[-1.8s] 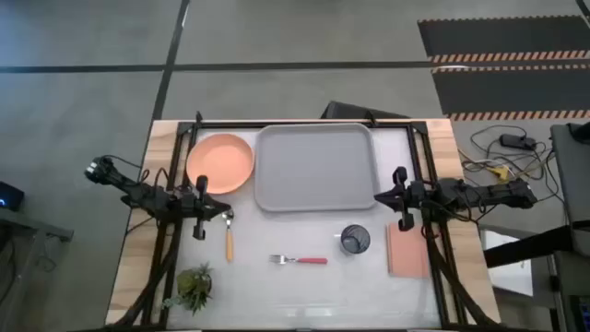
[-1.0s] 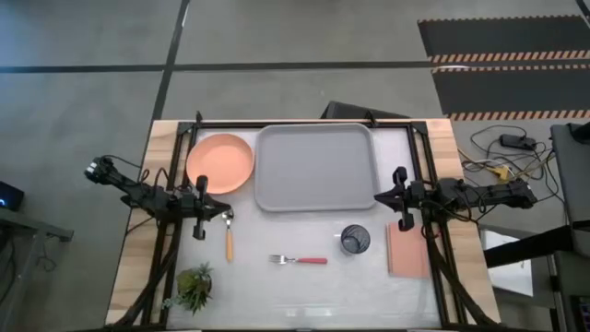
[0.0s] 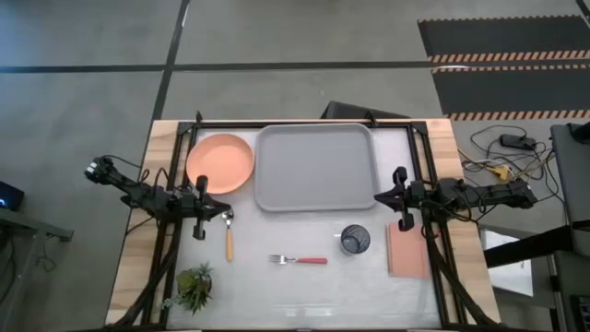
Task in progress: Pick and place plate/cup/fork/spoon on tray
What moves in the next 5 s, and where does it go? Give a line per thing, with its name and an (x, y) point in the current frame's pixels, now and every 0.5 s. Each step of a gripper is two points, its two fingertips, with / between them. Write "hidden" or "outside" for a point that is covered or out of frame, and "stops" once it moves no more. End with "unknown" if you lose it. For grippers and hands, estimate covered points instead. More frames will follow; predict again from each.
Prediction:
left gripper: (230, 206)/(230, 207) (229, 204)/(229, 206) (224, 199)/(224, 201) (206, 181)/(206, 183) (213, 169)/(214, 171) (227, 159)/(228, 161) (230, 158)/(232, 163) (229, 161)/(234, 169) (225, 169)/(234, 182) (225, 171)/(234, 185) (224, 177)/(233, 189)
right gripper: (374, 196)/(374, 197) (376, 193)/(376, 195) (381, 190)/(381, 192) (391, 183)/(391, 184) (392, 172)/(392, 173) (402, 164)/(401, 165) stops

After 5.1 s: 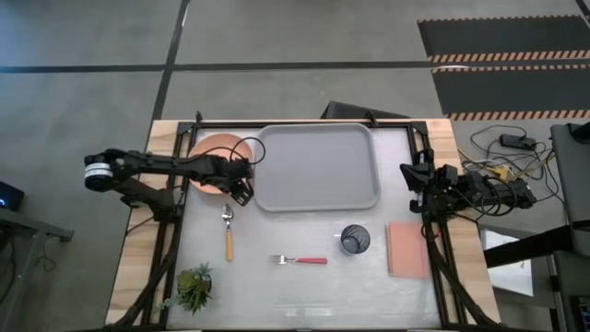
peach plate: (220, 163) (220, 162) (221, 159) (224, 148) (258, 139) (283, 145) (289, 152) (291, 158) stops
left gripper: (224, 178)/(232, 190) (226, 185)/(228, 189) (227, 182)/(229, 185) (230, 172)/(232, 175) (257, 163)/(259, 166) (278, 168)/(279, 171) (283, 175)/(284, 178) (284, 181)/(285, 184) (283, 183)/(284, 187) (282, 181)/(285, 190) (287, 177)/(291, 190)

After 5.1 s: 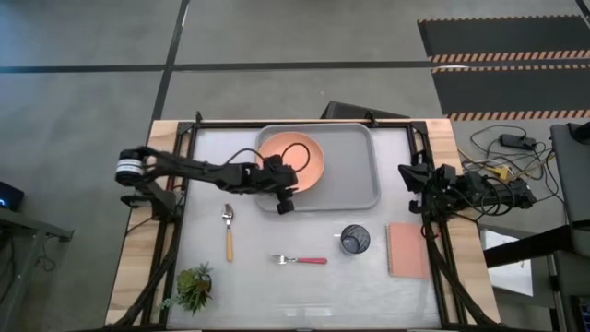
dark translucent cup: (354, 240) (354, 240) (354, 240) (354, 240) (354, 240) (354, 240) (354, 240) (353, 240) (345, 230) (334, 208) (334, 162)
left gripper: (289, 176)/(293, 189) (286, 178)/(288, 188) (278, 176)/(279, 186) (275, 173)/(276, 184) (275, 173)/(276, 184) (275, 173)/(276, 183) (274, 171)/(276, 181) stops
right gripper: (398, 165)/(397, 167) (382, 184)/(382, 186) (358, 202)/(358, 203) (351, 219)/(351, 222) (351, 224)/(354, 229) (353, 228)/(359, 236) (354, 231)/(360, 238) (355, 231)/(358, 235) (348, 219)/(350, 221) (338, 194)/(339, 197) (336, 150)/(336, 152)

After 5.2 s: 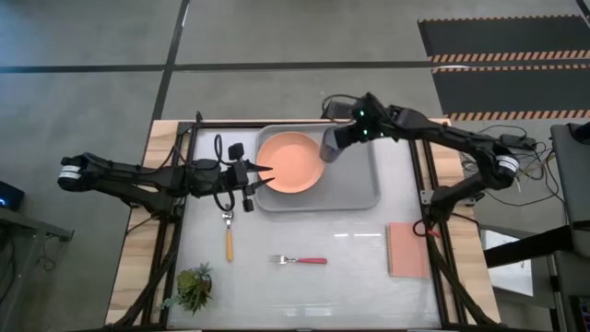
dark translucent cup: (334, 144) (342, 136) (350, 130) stops
right gripper: (335, 132)/(336, 135) (341, 126)/(342, 128) (346, 122)/(348, 124) (346, 124)/(348, 126) (346, 121)/(351, 128) (347, 118)/(350, 126) (341, 139)/(345, 149) (333, 177)/(335, 188) (319, 212)/(319, 222) (306, 235)/(306, 245) (302, 250)/(302, 261)

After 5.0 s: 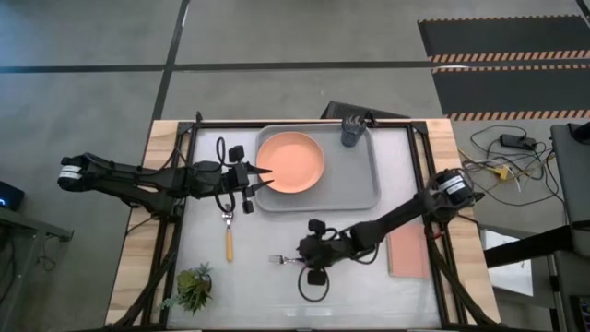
pink-handled fork: (299, 260) (299, 260) (298, 261) (298, 261) (298, 259) (310, 242) (338, 212) (351, 191) (355, 182) (356, 176) (354, 172)
right gripper: (302, 250)/(302, 261) (303, 256)/(303, 265) (304, 258)/(304, 264) (304, 260)/(304, 263) (304, 259)/(304, 261) (316, 243)/(314, 246) (341, 215)/(339, 217) (353, 196)/(350, 197) (357, 187)/(354, 188) (357, 181)/(355, 182) (356, 179)/(353, 180)

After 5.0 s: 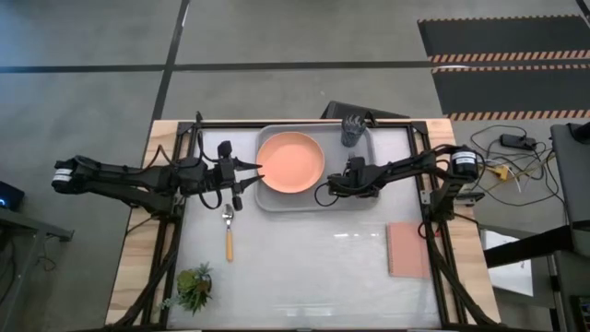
left gripper: (263, 166)/(265, 175) (263, 166)/(265, 175) (263, 166)/(265, 175) (263, 166)/(265, 175) (256, 173)/(260, 181) (247, 181)/(253, 188) (236, 193)/(245, 199) (224, 210)/(235, 215) (221, 228)/(233, 232) (222, 231)/(234, 235) (222, 235)/(234, 239)
right gripper: (356, 179)/(353, 180) (358, 179)/(351, 180) (359, 179)/(350, 180) (359, 174)/(349, 176) (350, 180)/(342, 183) (340, 189)/(335, 193) (336, 195)/(332, 200) (340, 195)/(337, 201) (343, 196)/(341, 201) stops

